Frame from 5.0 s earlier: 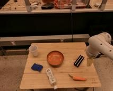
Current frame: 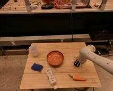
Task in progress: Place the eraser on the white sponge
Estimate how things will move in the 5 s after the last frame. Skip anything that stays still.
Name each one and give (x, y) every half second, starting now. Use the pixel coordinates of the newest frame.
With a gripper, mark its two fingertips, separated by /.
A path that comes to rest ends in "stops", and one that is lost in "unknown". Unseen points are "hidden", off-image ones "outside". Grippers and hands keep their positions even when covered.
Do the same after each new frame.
robot's right gripper: (81, 68)/(74, 59) (81, 68)/(73, 59) (81, 68)/(73, 60) (82, 69)/(73, 61) (82, 70)/(73, 62) (82, 70)/(73, 62) stops

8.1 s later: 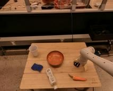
black and white striped eraser: (79, 61) (80, 61) (81, 63) (81, 60) (81, 59) (82, 60) (82, 58) (83, 57) (84, 56) (85, 55) (86, 54)
robot's right gripper: (83, 71)/(73, 63) (81, 70)/(74, 64) (79, 67)/(78, 66) (78, 66)/(78, 66) (78, 63)/(77, 62) (79, 63)/(78, 63) (80, 63)/(79, 63) (81, 62)/(79, 61) (81, 61)/(80, 60) (82, 59)/(80, 58) (83, 59)/(83, 58)

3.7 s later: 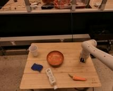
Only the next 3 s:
black and white striped eraser: (84, 57) (84, 56) (86, 55) (85, 54) (85, 53) (83, 53) (81, 53)
robot's right gripper: (82, 62)/(79, 60) (82, 60)/(81, 60) (83, 60)/(81, 59) (82, 58)/(81, 58) (84, 58)/(82, 57) (80, 58)/(79, 57) (78, 57)/(77, 57)

